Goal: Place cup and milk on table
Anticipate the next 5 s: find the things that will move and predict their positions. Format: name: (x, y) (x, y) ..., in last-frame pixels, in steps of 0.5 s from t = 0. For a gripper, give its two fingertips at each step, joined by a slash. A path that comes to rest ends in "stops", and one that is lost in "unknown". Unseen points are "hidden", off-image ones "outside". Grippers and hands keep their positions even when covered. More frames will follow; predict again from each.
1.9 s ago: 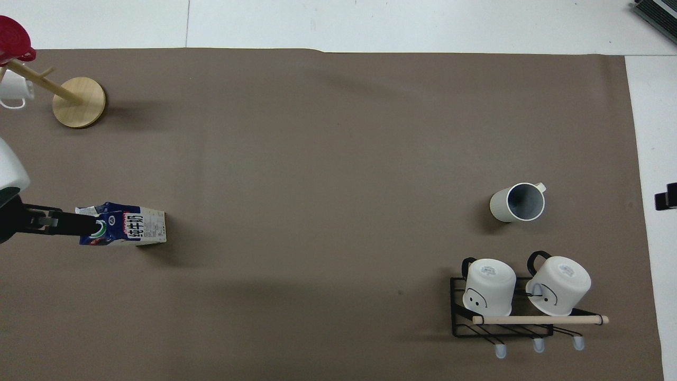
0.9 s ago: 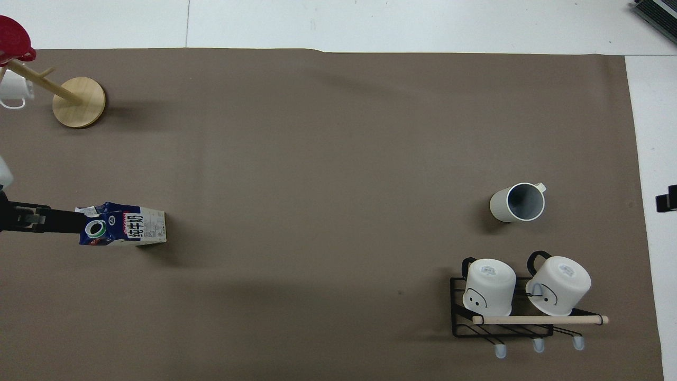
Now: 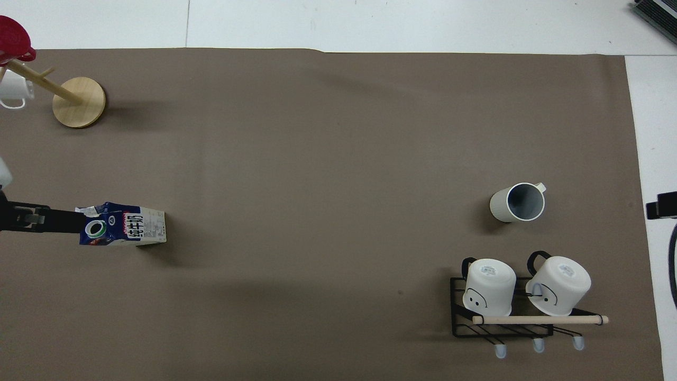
white cup with grey interior: (518, 202) (518, 202) (518, 202) (518, 202) (518, 202) (518, 202) (518, 202) (518, 202) (507, 184) (479, 174) (426, 182)
robot's right gripper: outside/(653, 211) outside/(650, 212) (672, 207)/(610, 205) (586, 199)/(536, 197) (537, 197)/(495, 196) (521, 196)/(482, 195) (517, 195)/(480, 195) (501, 196)/(495, 196) (497, 181)/(495, 181) (476, 157)/(475, 157) (413, 171)/(411, 170)

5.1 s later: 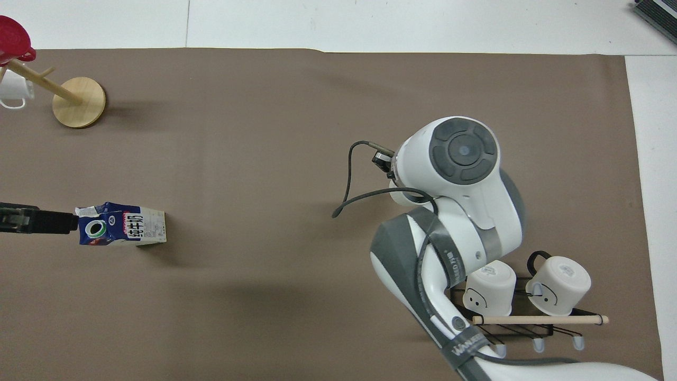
white cup with grey interior: (411, 186) hidden hidden hidden hidden hidden (353, 206) stops
robot's left gripper: (70, 221)/(10, 215) (70, 221)/(10, 215) (70, 221)/(10, 215) (69, 222)/(9, 216) (68, 222)/(8, 216) (69, 222)/(9, 216) (70, 219)/(10, 213) (96, 212)/(43, 207) (116, 215)/(67, 211) (125, 222)/(89, 219) (119, 219)/(99, 218)
robot's right gripper: (399, 175)/(397, 174) (359, 192)/(357, 191) (344, 196)/(342, 195) (344, 195)/(342, 194) (341, 200)/(338, 198) (359, 197)/(328, 180) (426, 179)/(381, 164) (517, 180)/(467, 170) (610, 193)/(557, 185) (660, 188)/(603, 180) outside/(645, 189)

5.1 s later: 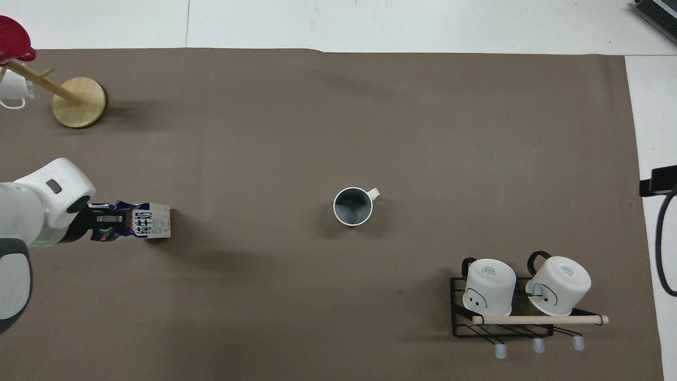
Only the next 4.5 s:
blue and white milk carton: (130, 221) (222, 208) (268, 198) (281, 199) stops
robot's left gripper: (125, 217)/(105, 217) (221, 201)/(201, 202) (282, 193)/(263, 195) (282, 191)/(264, 193) (284, 194)/(263, 196) (294, 193)/(250, 197) (253, 203)/(201, 209) (137, 191)/(78, 193) (90, 195)/(28, 192) (81, 196)/(18, 192)
robot's right gripper: outside/(646, 188) outside/(636, 198) outside/(637, 202) outside/(639, 202) outside/(639, 202) outside/(639, 202) outside/(633, 205) outside/(634, 205) outside/(639, 192) outside/(636, 187)

